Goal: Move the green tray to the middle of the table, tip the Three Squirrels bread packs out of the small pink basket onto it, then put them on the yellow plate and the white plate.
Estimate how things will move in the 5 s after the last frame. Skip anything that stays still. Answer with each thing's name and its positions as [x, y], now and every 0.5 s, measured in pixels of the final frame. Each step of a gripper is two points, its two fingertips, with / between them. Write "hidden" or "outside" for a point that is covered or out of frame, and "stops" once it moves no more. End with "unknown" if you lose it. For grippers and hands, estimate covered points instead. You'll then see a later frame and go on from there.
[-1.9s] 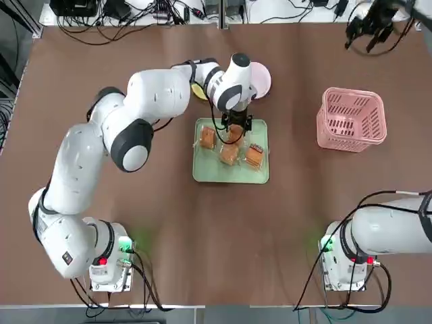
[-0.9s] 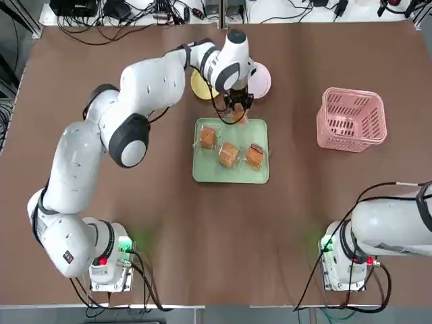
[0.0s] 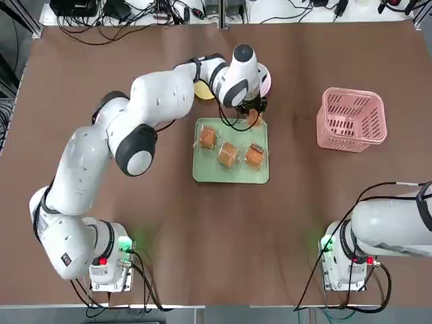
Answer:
wrapped bread pack: [254, 117] [257, 126] [257, 128] stops
left gripper: [246, 116]/[261, 114] [250, 124]/[263, 122] [250, 126]/[264, 125] [250, 129]/[264, 127] [247, 131]/[263, 130] [235, 132]/[252, 133] [223, 134]/[243, 138] [218, 144]/[237, 150] [221, 150]/[239, 156] [222, 151]/[237, 158] [218, 149]/[232, 156]

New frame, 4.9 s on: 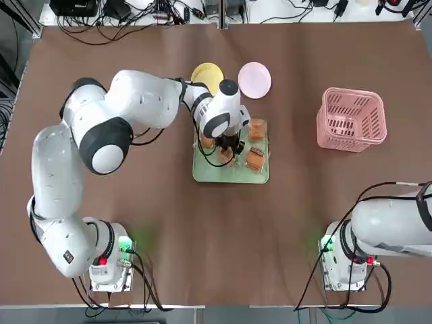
wrapped bread pack: [226, 156] [212, 153] [209, 156] stops
wrapped bread pack: [207, 138] [203, 133] [205, 133] hidden hidden [207, 129] stops
left gripper: [221, 150]/[235, 157] [208, 146]/[221, 153] [204, 150]/[218, 156] [202, 152]/[218, 158] [202, 151]/[219, 157] [197, 137]/[218, 142] [172, 92]/[192, 96] [147, 46]/[167, 49] [132, 18]/[152, 21] [127, 26]/[149, 30] [143, 48]/[163, 51]
right gripper: [377, 14]/[403, 16] [377, 14]/[403, 16] [377, 14]/[403, 16] [377, 14]/[403, 16] [377, 14]/[403, 16] [377, 14]/[403, 16] [376, 14]/[402, 16] [375, 15]/[401, 16] [365, 14]/[391, 14] [333, 27]/[356, 26] [300, 54]/[321, 55]

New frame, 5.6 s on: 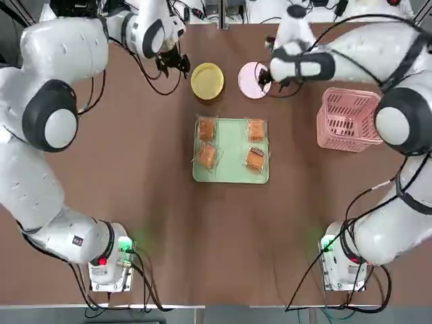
wrapped bread pack: [257, 130] [257, 130] [257, 130] [256, 131] [256, 131] [254, 127] [255, 106] [259, 71] [259, 67] [258, 72] [257, 74]
wrapped bread pack: [207, 129] [207, 129] [207, 129] [207, 129] [206, 129] [205, 128] [203, 117] [196, 93] [197, 86] [200, 84] [203, 82]
left gripper: [166, 76]/[186, 78] [182, 95]/[201, 95] [195, 112]/[214, 111] [198, 119]/[216, 118] [198, 123]/[216, 123] [198, 122]/[214, 124] [196, 111]/[211, 113] [190, 87]/[204, 89] [191, 81]/[205, 82] [193, 78]/[208, 80] [196, 77]/[210, 78]
right gripper: [262, 90]/[280, 92] [254, 105]/[272, 106] [248, 118]/[266, 119] [247, 124]/[265, 126] [247, 126]/[264, 129] [247, 121]/[262, 124] [248, 100]/[263, 103] [253, 63]/[267, 67] [253, 60]/[267, 63] [251, 65]/[266, 68] [252, 65]/[268, 69]

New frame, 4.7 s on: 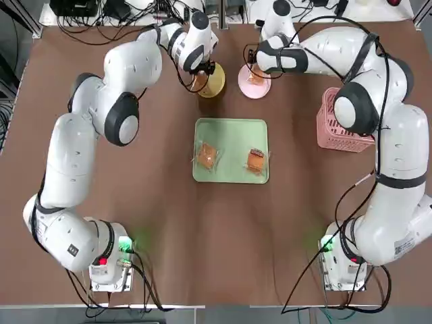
wrapped bread pack: [207, 156] [207, 156] [207, 156] [207, 156] [207, 156] [207, 156] [207, 157] [206, 159] [205, 155] [200, 126] [194, 84]
wrapped bread pack with dark label: [256, 161] [256, 161] [256, 161] [256, 161] [256, 161] [256, 161] [256, 162] [255, 163] [253, 156] [251, 128] [259, 78]
left gripper: [194, 78]/[209, 79] [196, 76]/[211, 77] [198, 74]/[213, 75] [196, 78]/[212, 79] [192, 82]/[211, 83] [196, 129]/[214, 135] [199, 150]/[216, 158] [200, 155]/[216, 162] [199, 152]/[214, 160] [194, 123]/[209, 130] [188, 79]/[203, 85]
right gripper: [250, 67]/[265, 70] [253, 64]/[270, 68] [256, 62]/[275, 65] [254, 95]/[273, 99] [249, 133]/[267, 136] [248, 146]/[266, 150] [247, 153]/[264, 157] [247, 155]/[263, 159] [246, 148]/[261, 152] [246, 119]/[260, 124] [253, 68]/[268, 72]

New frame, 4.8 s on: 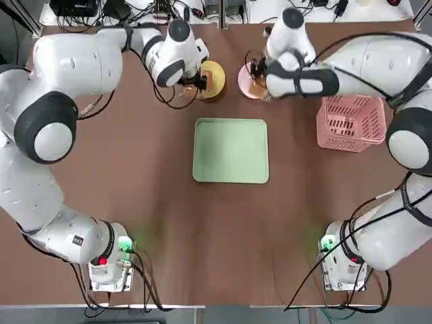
wrapped bread pack: [191, 90] [198, 75] [197, 73] [199, 77] [197, 73] [193, 67] [196, 70] [199, 75] [202, 78] [202, 75] [202, 72]
wrapped bread pack with dark label: [259, 88] [259, 63] [260, 65] [258, 68] [258, 69] [257, 71] [257, 71] [257, 69] [257, 68] stops
left gripper: [186, 85]/[201, 91] [190, 71]/[206, 75] [189, 68]/[205, 71] [192, 72]/[207, 73] [190, 70]/[205, 69] [186, 65]/[201, 63] [188, 67]/[204, 66] [192, 71]/[207, 71] [194, 74]/[210, 75] [195, 72]/[210, 72] [194, 70]/[210, 69]
right gripper: [253, 78]/[267, 82] [254, 53]/[268, 57] [255, 55]/[269, 60] [253, 60]/[267, 64] [252, 62]/[266, 65] [251, 62]/[265, 66] [250, 62]/[265, 66] [251, 60]/[267, 64] [251, 58]/[268, 62] [251, 57]/[269, 60] [264, 49]/[283, 51]

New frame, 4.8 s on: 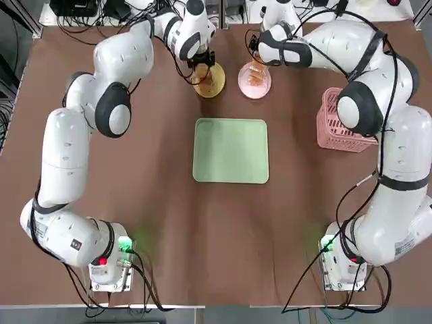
left gripper: [194, 69]/[209, 68] [194, 71]/[210, 71] [195, 74]/[211, 74] [196, 76]/[212, 76] [195, 75]/[213, 74] [194, 71]/[213, 70] [189, 59]/[209, 57] [180, 42]/[200, 40] outside outside outside
right gripper: [251, 55]/[269, 59] [284, 39]/[304, 39] [317, 24]/[339, 20] [351, 14]/[376, 11] [365, 16]/[391, 16] [362, 16]/[388, 18] [360, 16]/[386, 18] stops

